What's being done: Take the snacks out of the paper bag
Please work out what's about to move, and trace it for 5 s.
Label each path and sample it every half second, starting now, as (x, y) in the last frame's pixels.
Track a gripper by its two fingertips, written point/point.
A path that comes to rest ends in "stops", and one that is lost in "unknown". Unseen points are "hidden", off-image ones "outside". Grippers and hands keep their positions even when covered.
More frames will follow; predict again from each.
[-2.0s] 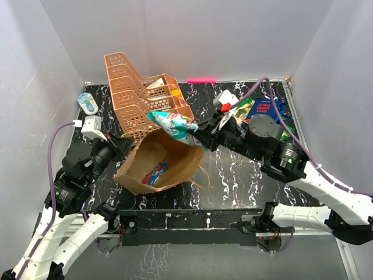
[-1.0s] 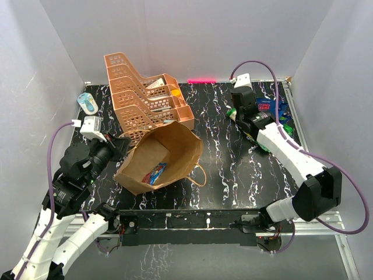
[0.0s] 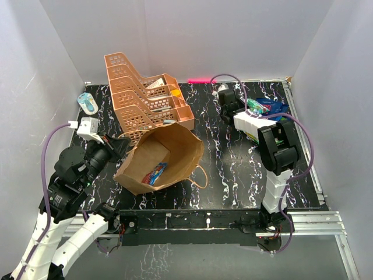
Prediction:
brown paper bag: (159, 158) (158, 158) (161, 161) (166, 166) (164, 169) (165, 178) (161, 176) (150, 180) (152, 174) stops
robot's left gripper: (129, 138)/(129, 138) (128, 139)/(128, 139) (132, 139)/(133, 139) (154, 149)/(154, 149) (160, 154)/(160, 154) (164, 164)/(164, 164) (155, 168)/(155, 168) (151, 170)/(151, 170) (152, 167)/(153, 167) (152, 163)/(152, 163) (150, 163)/(151, 164)
robot's right gripper: (248, 107)/(249, 106) (245, 114)/(249, 111) (239, 121)/(254, 113) (214, 134)/(225, 124) (177, 194)/(177, 183) (170, 212)/(171, 204) (165, 206)/(167, 193) (166, 206)/(166, 190) (159, 206)/(154, 195) (144, 191)/(137, 182) (131, 183)/(125, 175)

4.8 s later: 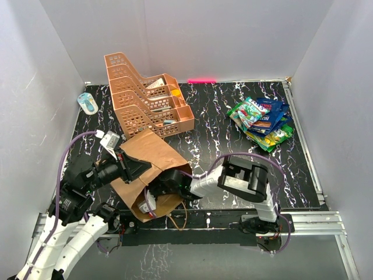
brown paper bag: (150, 174) (150, 174) (147, 175) (143, 174) (138, 172) stops
red snack packet: hidden hidden (149, 187) (152, 179) (170, 144) (216, 97) (252, 96) (266, 105) (271, 112) (267, 120) (265, 123)
robot's left gripper: (151, 164)/(151, 164) (149, 163)/(150, 163) (142, 161)/(143, 162) (141, 155)/(141, 155) (123, 133)/(124, 133) (120, 134)/(120, 134) (119, 133)/(120, 133) (120, 131)/(121, 131) (122, 131)/(122, 131) (121, 132)/(122, 132) (122, 135)/(123, 135)
robot's right gripper: (138, 184)/(131, 175) (128, 177)/(127, 177) (151, 182)/(150, 181) (155, 176)/(155, 175) (173, 145)/(174, 144) (219, 87)/(220, 87) (260, 90)/(261, 91) (271, 107)/(271, 108) (280, 109)/(281, 110) (276, 116)/(279, 119) (271, 114)/(285, 124)

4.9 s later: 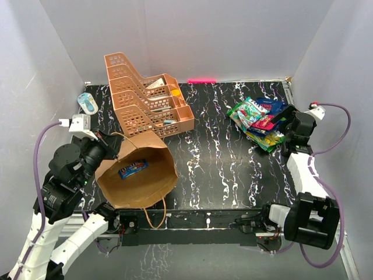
brown paper bag: (136, 171) (140, 176) (144, 178) (144, 178) (145, 176) (143, 175) (140, 175) (141, 176) (142, 176) (143, 176) (153, 175)
blue M&M's packet: (133, 169) (135, 172) hidden hidden hidden hidden hidden hidden (150, 177) (158, 178) (182, 152)
robot's left gripper: (122, 134)/(122, 134) (137, 145)/(137, 145) (144, 155)/(144, 155) (146, 156)/(146, 156) (149, 156)/(149, 157) (151, 158)/(151, 158) (155, 158)/(155, 158) (151, 158)/(151, 158) (146, 152)/(146, 153) (143, 152)/(143, 152) (145, 147)/(145, 147)
robot's right gripper: (277, 114)/(290, 125) (200, 140)/(213, 132) (180, 204)/(177, 185) (148, 200)/(145, 190) (139, 184)/(136, 174) (135, 181)/(132, 169) (120, 175)/(118, 164) (123, 166)/(123, 165) (138, 171)/(138, 170) (159, 178)/(159, 177) (177, 165)/(177, 164)

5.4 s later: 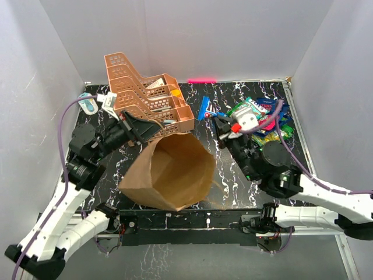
brown paper bag: (168, 171) (198, 148) (190, 141) (184, 134) (187, 133) (195, 135) (188, 129) (196, 128) (213, 156) (211, 164) (198, 159)
blue M&M's packet: (209, 110) (238, 91) (255, 94) (262, 104) (263, 109) (262, 112) stops
robot's left gripper: (164, 123)/(164, 123) (173, 109)/(173, 109) (158, 134)/(158, 134) (146, 120)/(146, 119) (149, 113)/(149, 113) (170, 97)/(170, 97) (179, 79)/(179, 79) (204, 88)/(204, 87) (196, 117)/(196, 117) (178, 123)/(178, 122) (175, 113)/(175, 113)
robot's right gripper: (212, 114)/(213, 114) (241, 98)/(242, 98) (256, 93)/(257, 93) (268, 108)/(268, 109) (267, 113)/(271, 117) (259, 94)/(276, 103) (248, 102)/(265, 107) (248, 106)/(265, 110) (251, 106)/(269, 112) (247, 106)/(266, 110) (248, 105)/(269, 111)

